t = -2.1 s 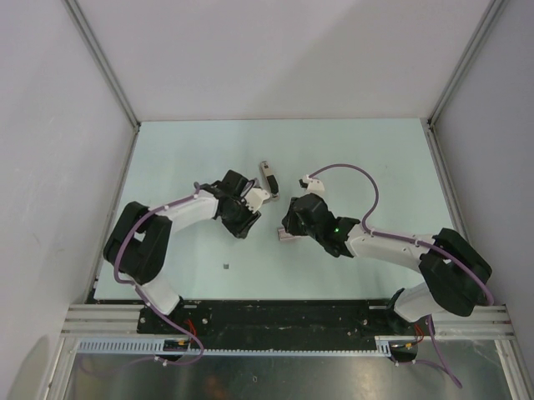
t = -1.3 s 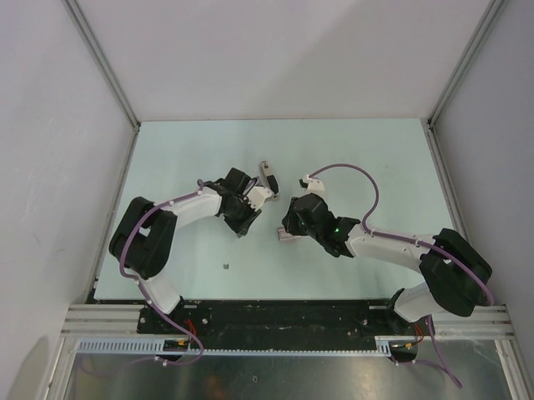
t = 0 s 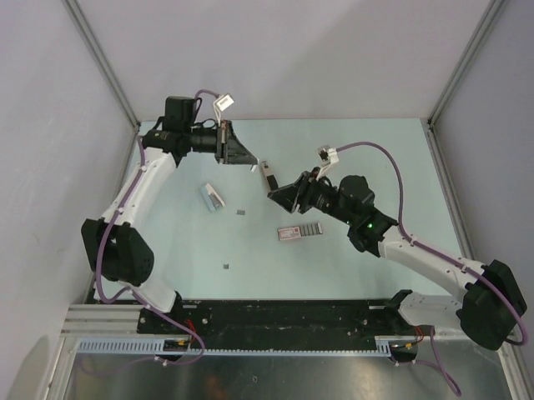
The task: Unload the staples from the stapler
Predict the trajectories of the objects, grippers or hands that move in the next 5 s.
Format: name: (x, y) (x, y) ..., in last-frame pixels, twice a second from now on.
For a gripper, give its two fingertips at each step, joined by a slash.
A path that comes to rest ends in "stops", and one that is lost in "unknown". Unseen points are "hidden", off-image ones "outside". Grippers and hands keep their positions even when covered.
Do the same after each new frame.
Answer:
short silver staple strip: (254, 168) (253, 172) (253, 174) (253, 174) (256, 178) hidden hidden hidden hidden hidden hidden
robot's left gripper: (257, 160)/(257, 160) (257, 166)/(257, 166) (256, 168)/(256, 168) (256, 169)/(256, 169) (254, 166)/(256, 165) (235, 163)/(254, 168) (220, 189)/(243, 199) stops
robot's right gripper: (269, 193)/(277, 189) (259, 181)/(265, 178) (250, 174)/(255, 171) (249, 174)/(251, 173) (251, 181)/(253, 180) (274, 210)/(277, 210) (296, 231)/(299, 231) (301, 231)/(304, 230) (302, 231)/(306, 230) stops

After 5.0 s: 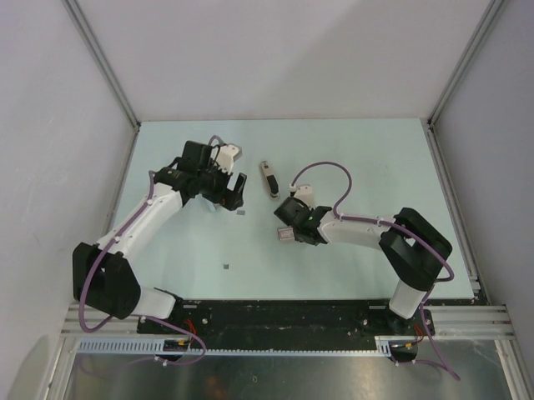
robot's left gripper: (219, 191)/(242, 203) (219, 191)/(242, 203) (219, 191)/(242, 203) (219, 191)/(241, 203) (219, 191)/(242, 203) (220, 191)/(242, 204) (219, 191)/(241, 204) (215, 188)/(238, 203) (216, 187)/(238, 203) (235, 199)/(247, 218) (240, 202)/(245, 224)
robot's right gripper: (305, 232)/(308, 232) (304, 232)/(307, 232) (302, 231)/(305, 230) (301, 231)/(305, 230) (301, 232)/(306, 230) (300, 227)/(305, 226) (304, 223)/(304, 223) (303, 228)/(303, 228) (302, 228)/(302, 228) (296, 211)/(301, 211) (300, 205)/(304, 204)

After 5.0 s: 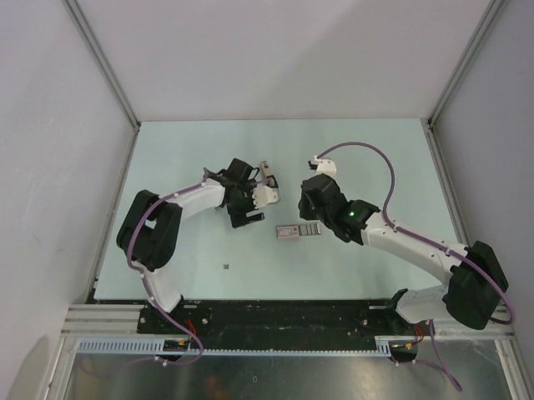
robot's left gripper: (240, 202)/(245, 224) (245, 202)/(246, 218) (244, 203)/(246, 217) (242, 208)/(243, 216) (244, 211)/(244, 213) (252, 204)/(254, 208) (256, 189)/(258, 198) (256, 185)/(256, 196) (257, 192)/(257, 202) (259, 194)/(259, 202) (261, 201)/(261, 204)

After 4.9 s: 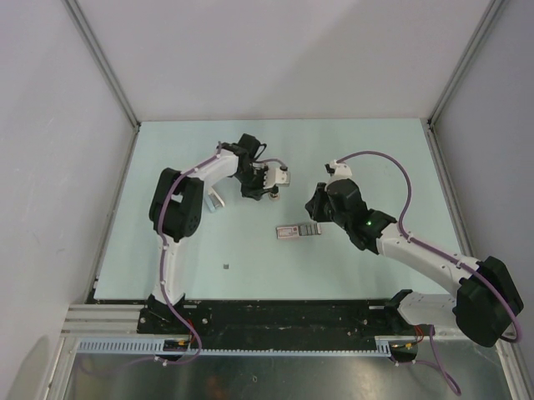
robot's left gripper: (260, 197)/(260, 201) (260, 215)/(259, 218) (255, 237)/(250, 257) (259, 225)/(257, 248) (255, 229)/(259, 250) (253, 232)/(258, 248) (255, 240)/(258, 249) (256, 246)/(256, 247) (264, 228)/(265, 229) (264, 155)/(265, 156) (264, 153)/(264, 153)
robot's right gripper: (307, 205)/(309, 205) (308, 205)/(310, 205) (309, 205)/(311, 205) (309, 205)/(311, 205) (311, 204)/(313, 204) (311, 204)/(312, 204) (312, 204)/(312, 204) (313, 203)/(313, 203) (315, 199)/(315, 199) (293, 189)/(301, 187) (274, 172)/(283, 167)

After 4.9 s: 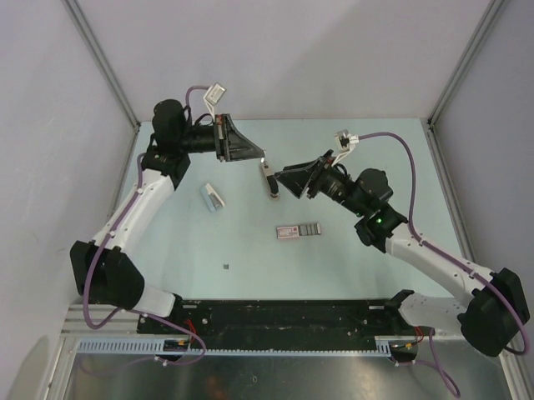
short silver staple strip: (263, 159) (264, 161) (265, 164) (265, 166) (264, 167) (264, 167) hidden hidden hidden (292, 209) hidden
robot's left gripper: (264, 152)/(264, 153) (263, 152)/(263, 153) (266, 156)/(266, 156) (268, 161)/(268, 161) (267, 161)/(267, 162) (267, 162)/(267, 162) (267, 162)/(267, 162) (267, 162)/(267, 163) (262, 158)/(262, 162) (241, 171)/(258, 178) (229, 186)/(249, 196)
robot's right gripper: (275, 173)/(284, 168) (270, 165)/(276, 160) (264, 166)/(268, 162) (263, 165)/(265, 163) (262, 166)/(264, 164) (262, 166)/(264, 165) (260, 169)/(263, 167) (261, 169)/(262, 168) (268, 179)/(270, 178) (291, 216)/(293, 215) (305, 234)/(308, 234)

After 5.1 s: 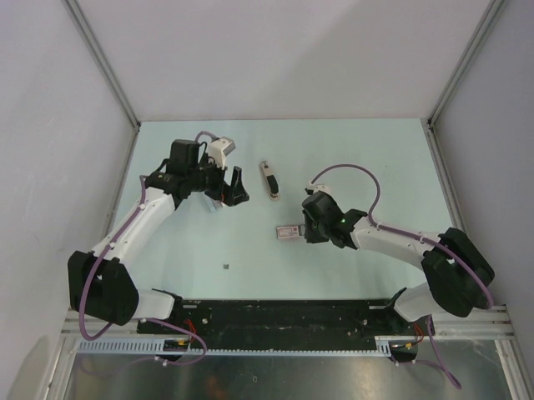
robot's left gripper: (229, 187)/(248, 197) (228, 188)/(248, 199) (229, 189)/(248, 200) (230, 190)/(249, 200) (231, 190)/(250, 201) (231, 190)/(250, 201) (231, 190)/(250, 201) (234, 191)/(251, 202) (255, 212)/(267, 226) (262, 220)/(270, 235) (263, 221)/(271, 236)
robot's right gripper: (307, 235)/(310, 235) (312, 236)/(315, 235) (310, 234)/(313, 234) (309, 233)/(311, 232) (310, 232)/(312, 232) (309, 233)/(312, 233) (306, 233)/(315, 232) (311, 217)/(313, 217) (326, 224)/(330, 224) (320, 225)/(322, 226) (317, 225)/(319, 225)

